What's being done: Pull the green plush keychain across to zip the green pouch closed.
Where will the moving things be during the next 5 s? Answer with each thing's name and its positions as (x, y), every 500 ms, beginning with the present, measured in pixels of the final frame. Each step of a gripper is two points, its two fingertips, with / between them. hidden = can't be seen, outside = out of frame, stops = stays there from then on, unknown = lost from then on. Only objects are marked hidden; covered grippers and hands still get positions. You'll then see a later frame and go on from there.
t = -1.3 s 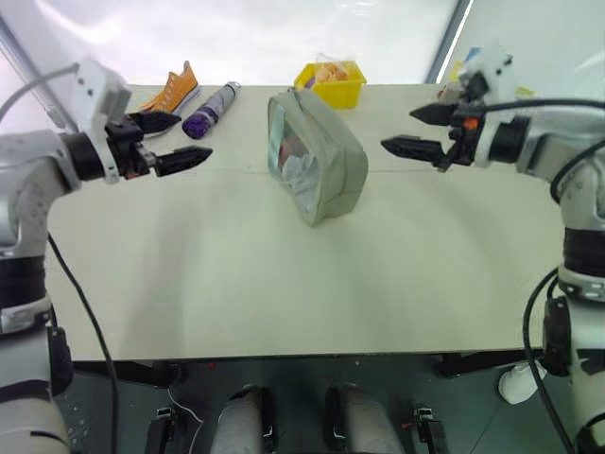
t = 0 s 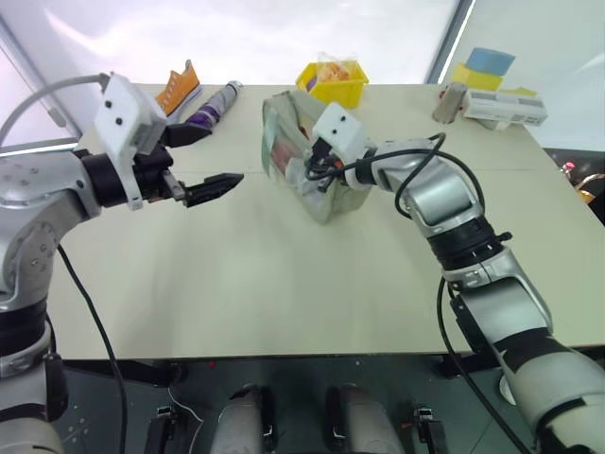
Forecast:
green pouch with clear window: (315, 156) (297, 185) (298, 205) (302, 206) stops
green plush keychain: hidden (217, 180) (220, 179) (225, 178) (222, 175) (221, 172) (220, 170) (220, 170) (220, 169) (256, 157) (276, 156)
left gripper: (213, 131)/(244, 176) (192, 124)/(225, 168) (179, 131)/(213, 170) (164, 136)/(198, 171) (189, 151)/(219, 178) (206, 164)/(219, 177) (216, 169)/(218, 174) (216, 167)/(218, 171) (216, 167)/(218, 170) (251, 152)/(253, 158) (240, 159)/(249, 187)
right gripper: (310, 156)/(306, 168) (334, 177)/(324, 193) (337, 175)/(329, 208) (329, 189)/(326, 214) (336, 201)/(334, 206) (340, 190)/(338, 195) (348, 180)/(345, 192) (352, 178)/(345, 202) (355, 188)/(346, 202) stops

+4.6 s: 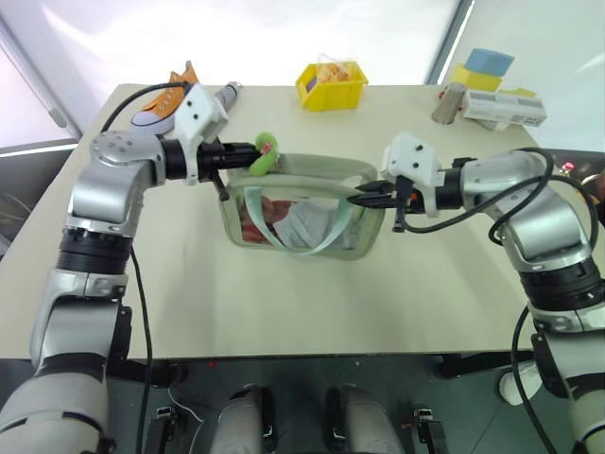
green plush keychain: (265, 154) (279, 156) (283, 156) (284, 157) (286, 158) (286, 159) (284, 158) (282, 158) (280, 162) (375, 129) (399, 187)
left gripper: (260, 149)/(262, 155) (235, 162)/(246, 195) (230, 177)/(240, 200) (234, 183)/(241, 193) (234, 184)/(243, 194) (235, 187)/(243, 197) (236, 194)/(245, 204) (237, 201)/(246, 212) (232, 203)/(240, 213) stops
right gripper: (354, 188)/(346, 199) (357, 188)/(348, 198) (356, 187)/(348, 198) (333, 140)/(321, 158) (305, 129)/(291, 149) (295, 145)/(281, 160) (288, 147)/(279, 157) (282, 149)/(278, 154) (282, 151)/(279, 155) (380, 122)/(377, 126) (402, 184)/(400, 189)

